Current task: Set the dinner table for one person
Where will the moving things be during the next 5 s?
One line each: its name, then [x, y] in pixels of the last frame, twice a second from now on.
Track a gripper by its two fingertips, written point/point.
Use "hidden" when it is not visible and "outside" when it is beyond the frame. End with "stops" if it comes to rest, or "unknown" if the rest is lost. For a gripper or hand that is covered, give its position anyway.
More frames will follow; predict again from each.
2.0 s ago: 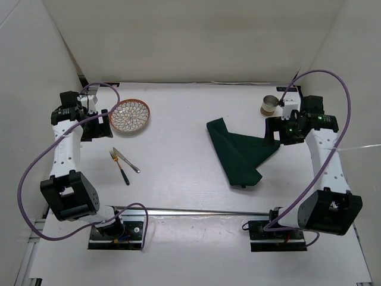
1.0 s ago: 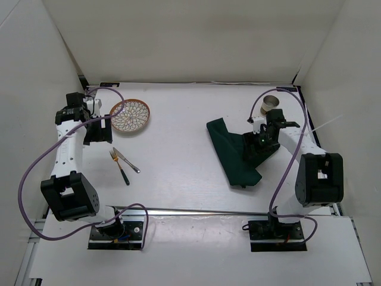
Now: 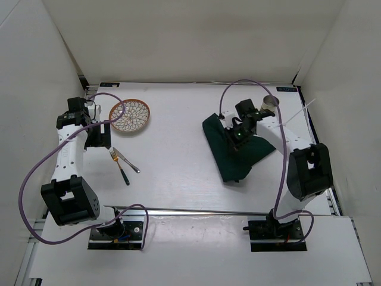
dark green cloth placemat: [236, 148] [225, 155] [215, 161] [215, 159] [215, 157] [209, 158] [202, 159] [202, 159] [201, 161] [204, 166] [206, 168]
robot's left gripper: [87, 149]/[108, 147] [87, 149]/[108, 147] [87, 153]/[108, 152] [87, 153]/[108, 152] [87, 154]/[108, 153] [86, 154]/[107, 153] [85, 154]/[106, 153] [86, 154]/[107, 154] [87, 154]/[108, 155] [88, 153]/[109, 153] [91, 154]/[111, 155]
robot's right gripper: [229, 153]/[229, 153] [198, 164]/[201, 161] [192, 160]/[200, 150] [207, 156]/[217, 151] [205, 152]/[205, 152] [173, 150]/[181, 145] [191, 154]/[202, 146] [203, 146]/[215, 138] [210, 145]/[213, 142] [216, 152]/[216, 152] [215, 151]/[215, 151]

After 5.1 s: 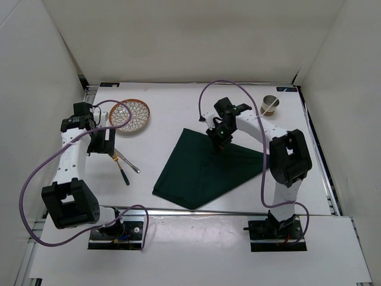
dark green cloth placemat: [207, 168] [211, 171] [214, 173] [214, 173] [214, 173] [206, 169] [197, 163] [193, 157] [202, 155] stops
robot's left gripper: [91, 154]/[111, 155] [92, 156]/[112, 157] [124, 150]/[140, 157] [163, 141]/[176, 148] [187, 140]/[189, 141] [179, 138]/[179, 138] [151, 131]/[151, 131] [154, 132]/[154, 132] [160, 134]/[160, 134] [162, 129]/[162, 129] [155, 128]/[166, 131]
robot's right gripper: [216, 152]/[216, 152] [240, 188]/[240, 188] [258, 181]/[267, 171] [260, 175]/[271, 167] [261, 175]/[272, 169] [251, 170]/[258, 167] [218, 154]/[218, 154] [222, 153]/[222, 153] [229, 144]/[229, 144] stops

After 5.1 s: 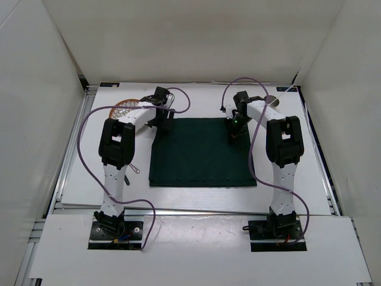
patterned plate with brown rim: [130, 116] [130, 116] [130, 116] [130, 116] [131, 116] [132, 115] [144, 111] [181, 115] [199, 143] [201, 143] [202, 144]
robot's left gripper: [153, 128]/[167, 131] [147, 120]/[164, 125] [123, 119]/[141, 123] [87, 127]/[102, 121] [104, 125]/[116, 119] [121, 118]/[121, 118] [108, 115]/[108, 115] [176, 112]/[176, 112] [185, 135]/[186, 135] [186, 135]/[187, 135] [188, 137]/[189, 137]
robot's right gripper: [229, 144]/[229, 144] [229, 144]/[229, 144] [223, 141]/[234, 137] [250, 162]/[263, 149] [258, 156]/[272, 143] [261, 156]/[276, 142] [265, 159]/[281, 145] [268, 156]/[284, 143] [275, 140]/[294, 126] stops

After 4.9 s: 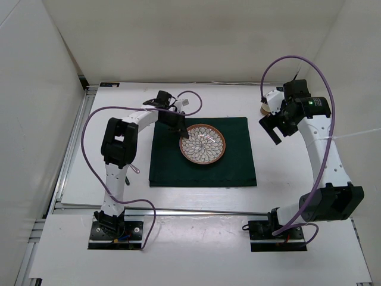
metal cup: [270, 105] [270, 105] hidden [270, 105] [269, 105] [264, 105] [253, 105] [243, 105] [238, 119] [237, 126] [236, 122]
robot's left gripper: [188, 137]/[189, 137] [176, 132]/[187, 131] [140, 109]/[156, 115] [112, 120]/[131, 127] [107, 120]/[126, 126] [105, 118]/[124, 123] [103, 120]/[122, 126] [102, 123]/[121, 129] [100, 126]/[120, 131] [97, 126]/[118, 132] [97, 128]/[118, 134]
robot's right gripper: [276, 141]/[294, 127] [274, 141]/[292, 128] [266, 131]/[278, 118] [263, 122]/[272, 109] [267, 107]/[277, 92] [267, 111]/[277, 98] [265, 110]/[266, 110] [248, 109]/[248, 109] [235, 126]/[235, 126] [233, 128]/[233, 128] [229, 128]/[234, 122]

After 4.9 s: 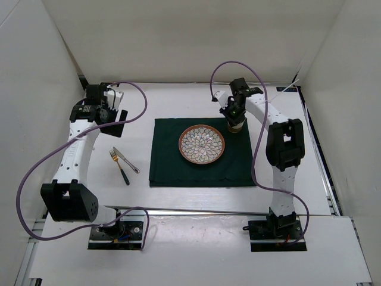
silver table knife: [126, 160] [126, 160] [126, 160] [126, 160] [126, 160] [126, 160] [128, 155] [128, 142] [128, 138] [128, 138] [130, 140]
robot's left gripper: [97, 127]/[117, 133] [106, 146]/[127, 146] [118, 159]/[136, 152] [125, 167]/[140, 159] [126, 168]/[138, 161] [125, 160]/[128, 158] [127, 153]/[129, 152] [125, 142]/[131, 139] [127, 143]/[130, 142] [130, 142]/[130, 142] [131, 143]/[132, 143]
robot's right gripper: [232, 126]/[232, 125] [225, 122]/[234, 110] [235, 122]/[244, 105] [240, 123]/[250, 106] [241, 118]/[251, 101] [241, 117]/[252, 100] [243, 116]/[254, 99] [243, 115]/[254, 99] [244, 113]/[256, 96] [247, 107]/[261, 89] [248, 104]/[262, 86]

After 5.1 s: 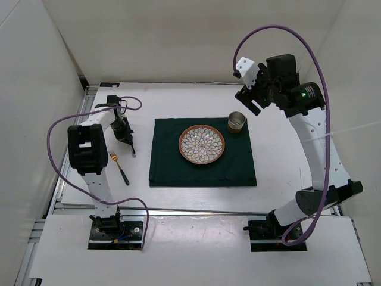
silver table knife: [130, 141] [146, 138] [190, 145] [223, 151] [234, 156] [239, 158] [240, 155] stops
robot's left gripper: [131, 143]/[132, 143] [140, 141]/[141, 141] [189, 148]/[189, 148] [223, 155]/[223, 155] [233, 161]/[234, 161] [238, 162]/[239, 162] [240, 160]/[241, 160] [237, 160]/[246, 158] [241, 151]/[251, 148] [128, 124]/[140, 120] [109, 169]/[119, 164]
robot's right gripper: [248, 104]/[262, 86] [249, 105]/[262, 88] [256, 100]/[271, 83] [260, 90]/[279, 74] [275, 73]/[303, 60] [276, 73]/[304, 60] [279, 74]/[308, 61] [277, 76]/[305, 62] [277, 78]/[305, 64] [275, 92]/[301, 79] [258, 94]/[279, 80]

